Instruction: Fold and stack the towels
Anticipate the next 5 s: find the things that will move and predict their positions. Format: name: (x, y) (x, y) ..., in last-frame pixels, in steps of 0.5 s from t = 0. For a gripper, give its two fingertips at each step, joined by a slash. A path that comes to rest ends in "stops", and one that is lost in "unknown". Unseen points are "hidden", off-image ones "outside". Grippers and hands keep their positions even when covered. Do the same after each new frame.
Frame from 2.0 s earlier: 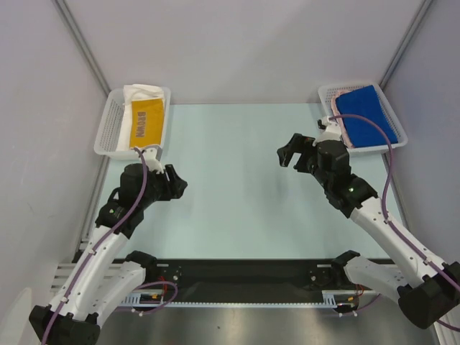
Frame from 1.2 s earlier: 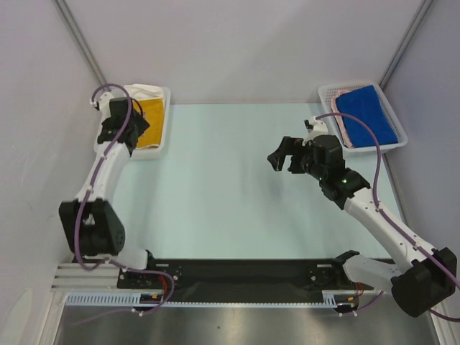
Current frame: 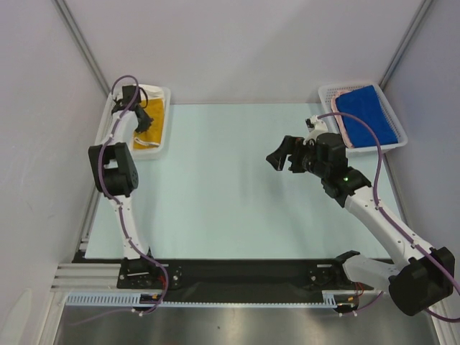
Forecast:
yellow and brown towel: (147, 124) (154, 110) (226, 124) (236, 180) (236, 180) (236, 180) (238, 179) (246, 179) (242, 187) (243, 194) (243, 194)
robot's left gripper: (146, 128)/(146, 128) (152, 77)/(152, 77) (199, 105)/(199, 105) (203, 187)/(212, 184) (230, 217)/(239, 216) (237, 220)/(246, 219) (242, 219)/(242, 219) (239, 209)/(239, 209) (213, 220)/(213, 220) (217, 235)/(218, 235) (212, 235)/(220, 233)
robot's right gripper: (268, 157)/(288, 157) (269, 156)/(289, 157) (276, 153)/(297, 154) (273, 168)/(288, 170) (280, 173)/(287, 174) (276, 173)/(282, 174) (281, 174)/(281, 174) (290, 165)/(290, 165) (278, 198)/(278, 198) (276, 216)/(276, 216) (277, 215)/(277, 215)

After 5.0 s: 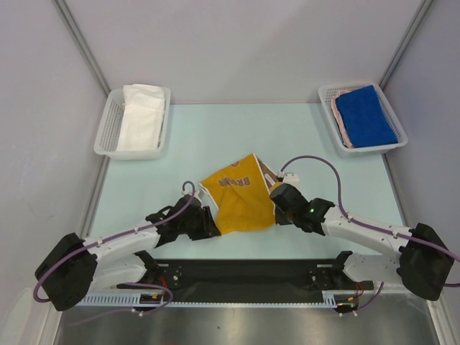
yellow and brown towel: (243, 194) (243, 190) (243, 185) (244, 172) (236, 169) (236, 171) (237, 168) (238, 167) (238, 177) (238, 182) (238, 183)
robot's left gripper: (212, 235)/(220, 233) (220, 233)/(222, 233) (219, 207)/(219, 207) (212, 154)/(212, 154) (193, 126)/(193, 126) (202, 120)/(202, 120) (219, 114)/(219, 114) (219, 113)/(219, 113) (216, 147)/(216, 147) (210, 180)/(213, 179) (206, 190)/(212, 186)
robot's right gripper: (277, 215)/(277, 215) (278, 215)/(278, 215) (282, 186)/(282, 186) (287, 134)/(287, 134) (301, 109)/(301, 109) (292, 104)/(292, 104) (279, 104)/(279, 104) (277, 111)/(277, 111) (277, 147)/(277, 147) (272, 182)/(272, 182) (271, 185)/(277, 186)

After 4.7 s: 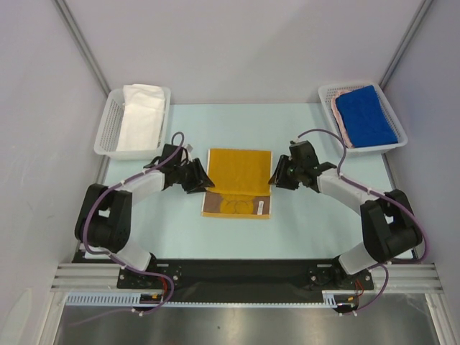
robot's left gripper: (206, 189)/(214, 185) (203, 190)/(210, 186) (204, 192)/(211, 188) (206, 191)/(210, 189) (208, 189)/(210, 188) (209, 187)/(209, 187) (209, 181)/(209, 181) (206, 190)/(206, 190) (205, 197)/(205, 197) (204, 204)/(204, 204) (204, 205)/(204, 205)
robot's right gripper: (269, 182)/(276, 185) (271, 188)/(276, 190) (269, 192)/(274, 193) (270, 192)/(274, 193) (270, 192)/(273, 192) (271, 191)/(271, 191) (272, 187)/(272, 187) (272, 193)/(272, 193) (271, 201)/(271, 201) (271, 208)/(271, 208) (270, 211)/(270, 211)

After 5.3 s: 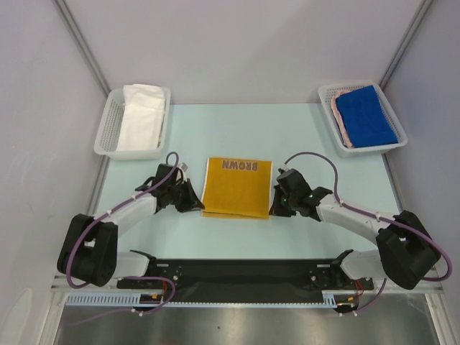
robot's left gripper: (203, 207)/(203, 207) (203, 209)/(203, 209) (203, 210)/(203, 210) (203, 214)/(203, 214) (203, 206)/(203, 206) (202, 209)/(202, 209) (203, 216)/(203, 216) (203, 216)/(203, 216) (204, 218)/(204, 218) (201, 218)/(206, 216) (212, 169)/(216, 167)
robot's right gripper: (270, 213)/(270, 213) (270, 214)/(270, 214) (271, 215)/(271, 215) (270, 217)/(270, 217) (270, 212)/(270, 212) (272, 212)/(272, 212) (270, 219)/(270, 219) (271, 220)/(271, 220) (272, 217)/(272, 217) (272, 218)/(279, 219) (253, 171)/(253, 171)

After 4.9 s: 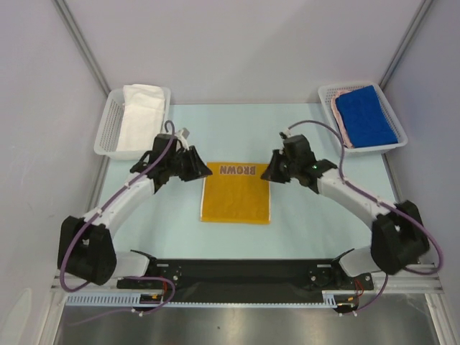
robot's left gripper: (207, 175)/(211, 173) (229, 169)/(230, 169) (228, 169)/(230, 168) (223, 166)/(224, 166) (213, 163)/(214, 162) (209, 161)/(211, 160) (201, 160)/(205, 158) (197, 161)/(204, 158) (201, 161)/(208, 158) (203, 161)/(209, 159) (205, 162)/(207, 162)
robot's right gripper: (262, 178)/(262, 178) (230, 171)/(230, 171) (245, 163)/(245, 163) (251, 162)/(251, 162) (251, 162)/(251, 162) (257, 160)/(257, 160) (272, 157)/(272, 157) (268, 159)/(271, 160) (267, 162)/(272, 163) stops

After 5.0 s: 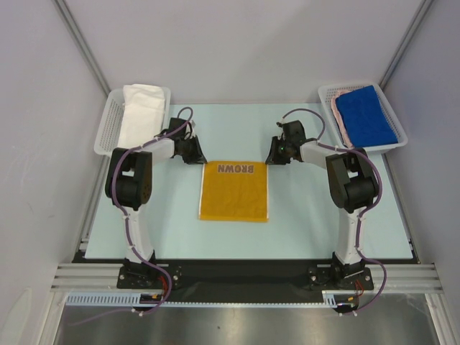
robot's left gripper: (205, 162)/(206, 162) (207, 163)/(207, 163) (205, 159)/(205, 159) (203, 165)/(203, 165) (194, 183)/(201, 181) (193, 179)/(203, 175) (198, 188)/(207, 184) (201, 190)/(206, 187) (202, 190)/(205, 188) (203, 190)/(204, 189) (203, 183)/(203, 183)
robot's right gripper: (266, 163)/(268, 163) (267, 163)/(267, 163) (268, 158)/(268, 158) (270, 163)/(270, 163) (267, 184)/(273, 185) (271, 186)/(279, 188) (268, 187)/(275, 189) (265, 188)/(271, 190) (266, 190)/(269, 191) stops

